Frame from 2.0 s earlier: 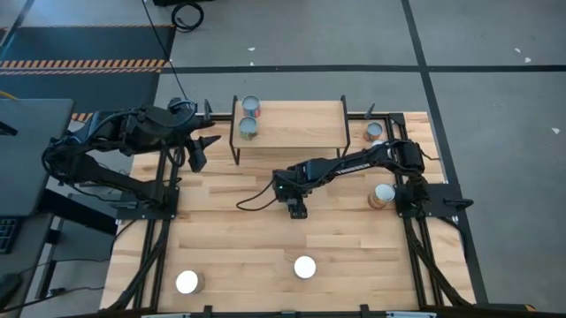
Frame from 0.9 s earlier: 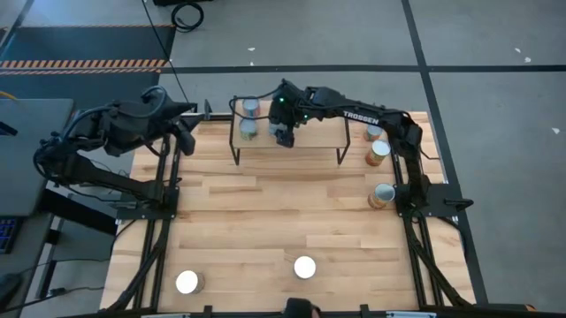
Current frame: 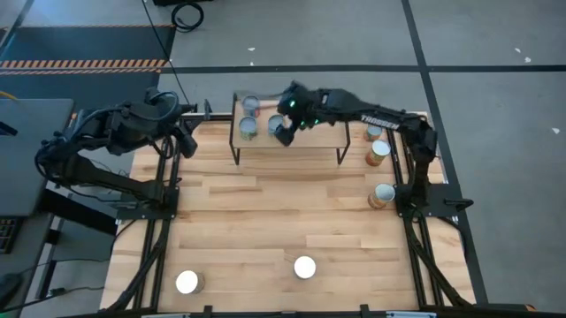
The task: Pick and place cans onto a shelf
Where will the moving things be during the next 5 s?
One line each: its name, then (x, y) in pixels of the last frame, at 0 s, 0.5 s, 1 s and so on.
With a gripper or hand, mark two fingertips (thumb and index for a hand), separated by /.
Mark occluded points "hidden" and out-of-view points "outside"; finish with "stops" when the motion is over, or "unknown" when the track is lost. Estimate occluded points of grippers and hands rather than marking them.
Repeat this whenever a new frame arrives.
blue-labelled can: (276, 126) (277, 125) (279, 120) (279, 118) (276, 117) (277, 111) stops
operator's hand: outside outside outside outside outside (313, 316)/(320, 303) (313, 314)/(319, 297) (325, 316)/(332, 300) (327, 316)/(334, 302) (346, 316)/(348, 302) (370, 315)/(365, 302)
robot's left gripper: (196, 108)/(204, 119) (197, 108)/(204, 120) (200, 108)/(207, 120) (202, 106)/(209, 118) (207, 103)/(214, 116) (210, 104)/(217, 115) (218, 106)/(225, 117) (213, 103)/(220, 114) (212, 103)/(219, 115) (213, 113)/(218, 126) (227, 100)/(233, 114)
robot's right gripper: (277, 132)/(290, 117) (275, 127)/(292, 117) (281, 126)/(294, 113) (279, 130)/(292, 117) (273, 124)/(285, 111) (270, 117)/(282, 103) (269, 110)/(280, 96) (282, 113)/(293, 98) (279, 115)/(291, 101) (319, 93)/(336, 81) (362, 100)/(383, 107)

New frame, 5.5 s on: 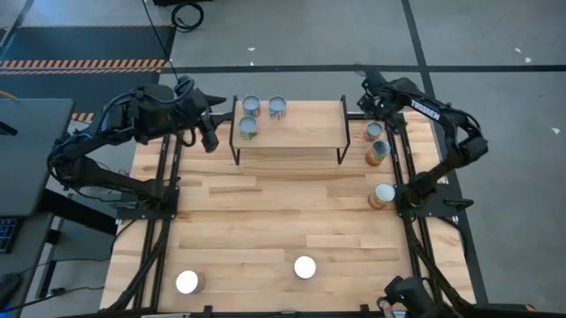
orange and green can: (378, 154) (378, 154) (378, 154) (378, 160) (378, 167) stops
operator's hand: (394, 314)/(382, 301) (395, 311)/(379, 292) (395, 309)/(379, 287) (395, 310)/(380, 288) (396, 312)/(381, 291) (398, 310)/(384, 290) (399, 307)/(386, 286) (398, 312)/(386, 297) (398, 314)/(386, 299) outside outside
robot's left gripper: (226, 100)/(232, 113) (223, 105)/(230, 117) (218, 96)/(226, 107) (217, 92)/(225, 103) (212, 93)/(220, 105) (211, 102)/(218, 113) (212, 103)/(219, 114) (213, 101)/(219, 112) (208, 101)/(215, 113) (194, 104)/(201, 116) (192, 103)/(199, 115)
robot's right gripper: (369, 116)/(384, 129) (367, 117)/(381, 131) (365, 119)/(376, 135) (367, 119)/(378, 134) (367, 114)/(379, 129) (368, 116)/(378, 132) (368, 118)/(376, 135) (370, 131)/(375, 147) (370, 126)/(375, 139) (361, 104)/(364, 119) (332, 94)/(329, 107)

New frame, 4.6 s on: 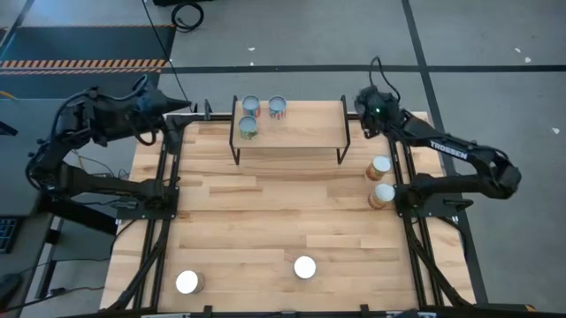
red-labelled can: hidden hidden (316, 145) (293, 166) (291, 158) (288, 149) (288, 142) (290, 138) (294, 131) hidden hidden
robot's left gripper: (193, 104)/(199, 116) (192, 103)/(199, 115) (195, 104)/(201, 115) (201, 107)/(207, 119) (201, 107)/(207, 119) (201, 107)/(207, 119) (200, 105)/(206, 117) (200, 104)/(206, 117) (201, 101)/(207, 114) (202, 97)/(208, 110) (185, 95)/(192, 108)
robot's right gripper: (356, 97)/(357, 111) (329, 97)/(325, 110) (311, 146)/(307, 161) (288, 155)/(281, 172) (293, 138)/(281, 153) (291, 131)/(281, 146) (284, 129)/(276, 146) (288, 123)/(280, 140) (290, 117)/(281, 136) (274, 108)/(267, 127) (261, 113)/(274, 116)

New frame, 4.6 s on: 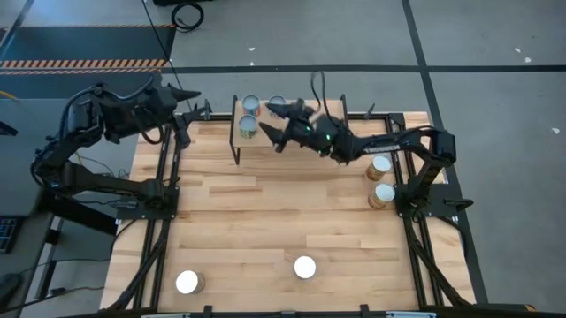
red-labelled can: hidden hidden (296, 129) (289, 128) (280, 127) (276, 126) (274, 125) (274, 125) (274, 125) (274, 125) hidden
robot's left gripper: (202, 94)/(208, 107) (180, 100)/(186, 112) (188, 106)/(192, 118) (193, 107)/(198, 119) (190, 109)/(194, 121) (191, 109)/(195, 121) (227, 61)/(235, 75) (254, 57)/(263, 68) (259, 62)/(268, 72) (253, 57)/(261, 67) (217, 87)/(224, 97)
robot's right gripper: (266, 103)/(260, 122) (277, 121)/(292, 118) (310, 128)/(316, 108) (295, 129)/(301, 109) (293, 121)/(301, 101) (288, 123)/(297, 104) (305, 108)/(324, 98) (313, 115)/(333, 107) (304, 128)/(323, 118) (293, 120)/(311, 109) (261, 144)/(267, 129)

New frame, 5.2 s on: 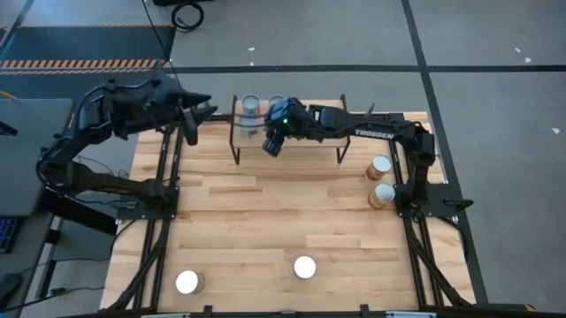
robot's left gripper: (212, 98)/(218, 108) (204, 100)/(211, 111) (193, 86)/(201, 95) (194, 88)/(201, 98) (195, 97)/(202, 107) stops
robot's right gripper: (265, 130)/(270, 121) (266, 119)/(270, 110) (266, 119)/(269, 111) (266, 115)/(270, 106) (267, 112)/(271, 105) (274, 124)/(277, 115) (278, 123)/(281, 115) (271, 120)/(274, 112) (273, 129)/(276, 120) (275, 125)/(278, 117) (273, 114)/(276, 105)

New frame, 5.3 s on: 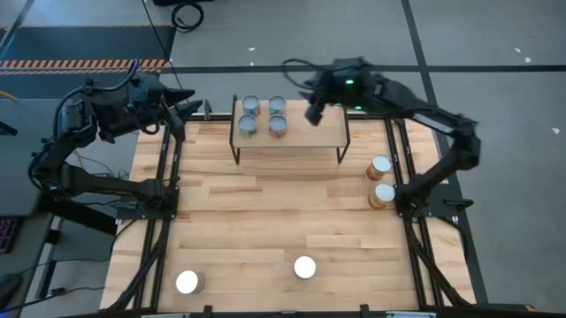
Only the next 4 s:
orange-labelled can: (381, 196) (381, 196) (381, 196) (381, 196) (381, 196) (382, 197) (383, 198) (377, 202) (371, 207)
robot's left gripper: (196, 92)/(203, 102) (202, 102)/(207, 111) (219, 134)/(219, 146) (224, 161)/(222, 173) (237, 166)/(235, 179) stops
robot's right gripper: (297, 94)/(303, 85) (327, 143)/(329, 132) (353, 193)/(355, 183) (372, 203)/(385, 194) (373, 191)/(394, 184) (370, 192)/(390, 185) (375, 193)/(396, 187) (361, 198)/(382, 195) (361, 207)/(381, 201)

